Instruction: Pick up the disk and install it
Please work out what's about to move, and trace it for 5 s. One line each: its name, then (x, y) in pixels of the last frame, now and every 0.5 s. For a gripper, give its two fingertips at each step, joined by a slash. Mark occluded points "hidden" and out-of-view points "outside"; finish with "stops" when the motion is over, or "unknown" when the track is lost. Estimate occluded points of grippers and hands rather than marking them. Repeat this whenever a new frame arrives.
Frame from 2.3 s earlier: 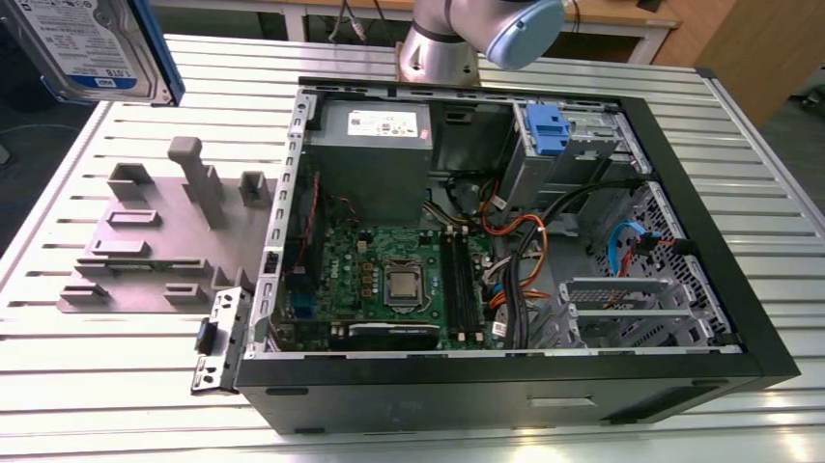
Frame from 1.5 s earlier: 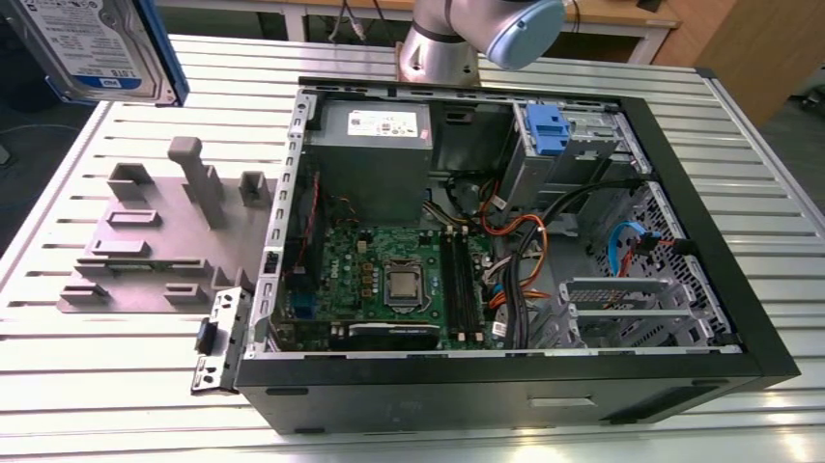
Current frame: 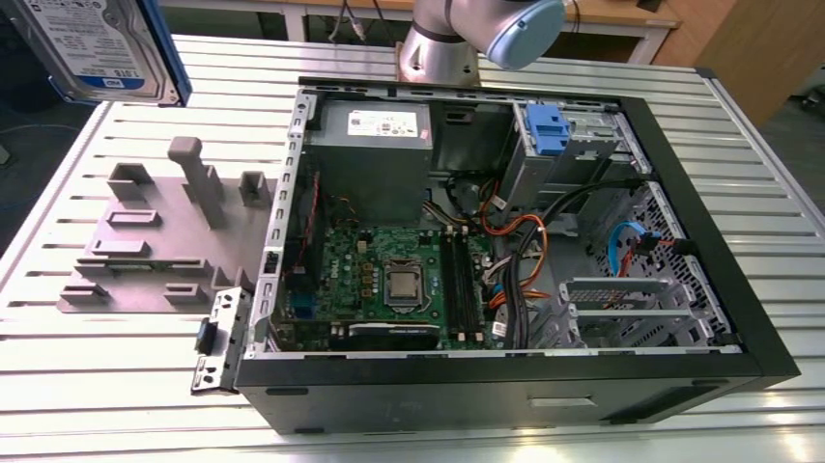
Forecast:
hard disk in blue caddy: (94, 35) (98, 35) (101, 35) (105, 36) (108, 36) (110, 36) (110, 36) (113, 37) (117, 38) (122, 39) (127, 41)

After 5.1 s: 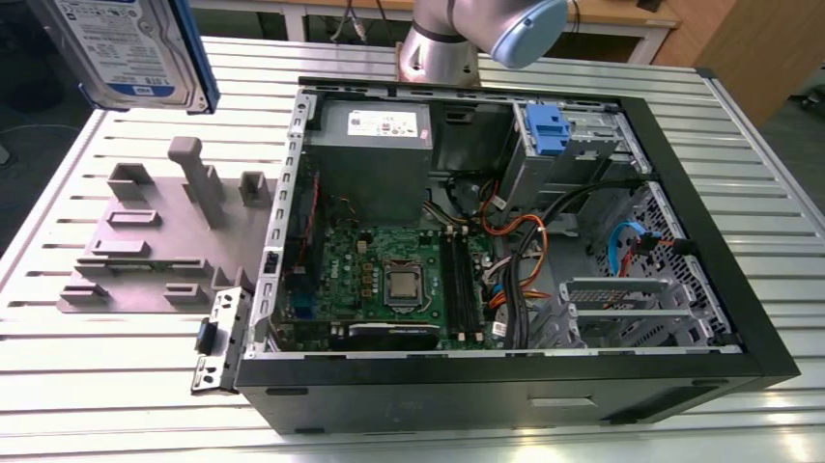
hard disk in blue caddy: (128, 41) (146, 42) (164, 44) (180, 45) (187, 47) (188, 51) (189, 53) (190, 54) (191, 54) (194, 54) (203, 54)
black robot gripper: outside outside outside outside outside (112, 4)/(120, 0) (112, 5)/(120, 0) (114, 6)/(122, 0) (115, 6)/(123, 0) (118, 7)/(126, 0) (129, 8)/(136, 0)

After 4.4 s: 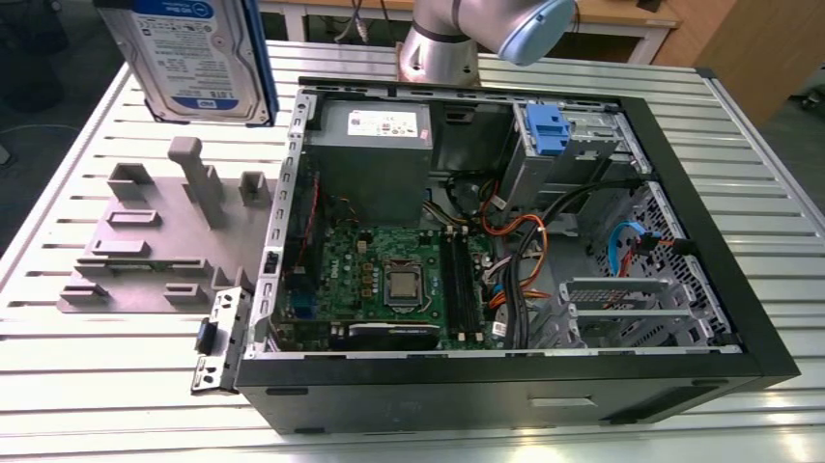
hard disk in blue caddy: (192, 54) (201, 54) (210, 55) (219, 55) (232, 55) (252, 56) (270, 57) (286, 58) (304, 59) (322, 60) (327, 60)
black robot gripper: (116, 6)/(124, 0) (127, 8)/(134, 0) (137, 9)/(144, 1) (148, 10)/(154, 1) (164, 10)/(170, 1) (188, 12)/(193, 2) (207, 14)/(212, 3) (226, 15)/(231, 4) (246, 17)/(250, 5) (267, 18)/(271, 6) (273, 18)/(277, 6)

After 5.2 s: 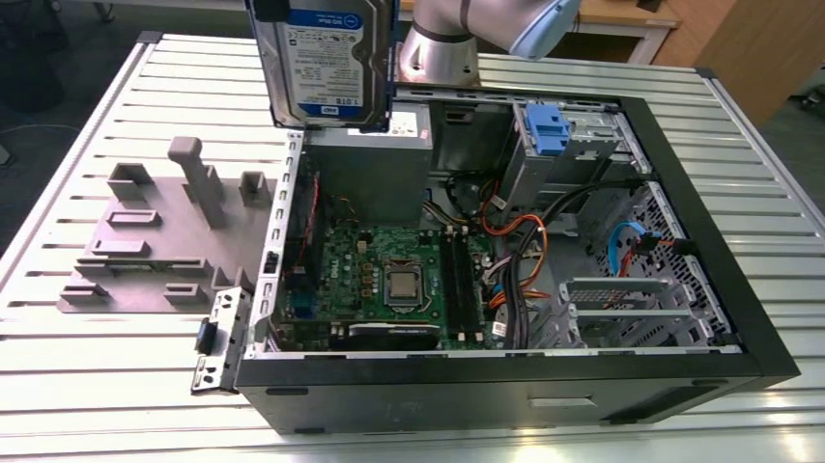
hard disk in blue caddy: (327, 60) (328, 60) (333, 61) (344, 62) (353, 64) (359, 70) (362, 78) (390, 80) (416, 82) (440, 85) (455, 90)
black robot gripper: (273, 18)/(277, 6) (274, 18)/(278, 6) (279, 18)/(283, 7) (291, 19)/(294, 8) (302, 21)/(305, 10) (308, 29)/(310, 17) (309, 41)/(312, 28) (341, 43)/(342, 30) (371, 45)/(372, 33) (398, 49)/(398, 36) (415, 55)/(414, 41)

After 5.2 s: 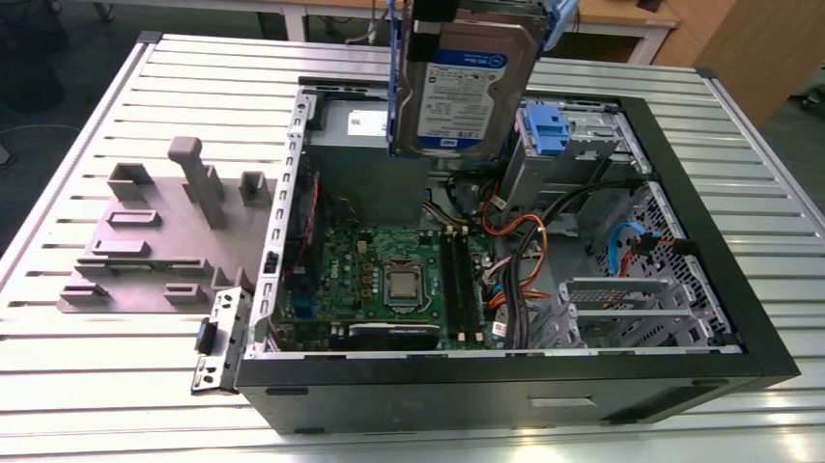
hard disk in blue caddy: (462, 93) (466, 93) (469, 94) (470, 95) (471, 99) (473, 108) (475, 121) (481, 132) (490, 136) (504, 138) (512, 141)
black robot gripper: (421, 58)/(420, 44) (426, 59)/(425, 44) (429, 59)/(428, 45) (430, 60)/(429, 46) (431, 65)/(430, 50) (432, 75)/(430, 60) (433, 89)/(432, 73) (438, 99)/(437, 82) (449, 103)/(447, 86) (465, 104)/(463, 87) (475, 107)/(472, 90)

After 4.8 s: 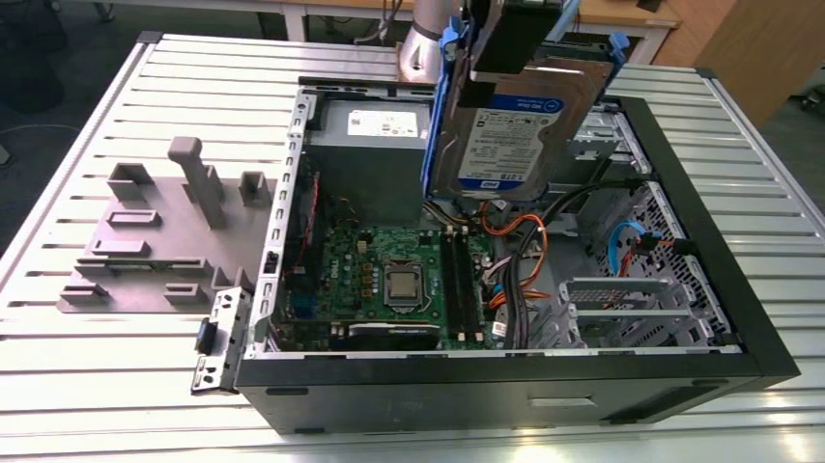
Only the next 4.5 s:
hard disk in blue caddy: (512, 139) (513, 145) (516, 152) (525, 160) (534, 166) (543, 171) (552, 176) (560, 191) (574, 199) (592, 203)
black robot gripper: (474, 104)/(472, 87) (476, 111)/(473, 94) (479, 119)/(476, 101) (487, 128)/(484, 110) (496, 135)/(493, 116) (505, 141)/(502, 122) (514, 147)/(511, 127) (522, 163)/(518, 143) (537, 173)/(533, 152) (558, 177)/(553, 157)

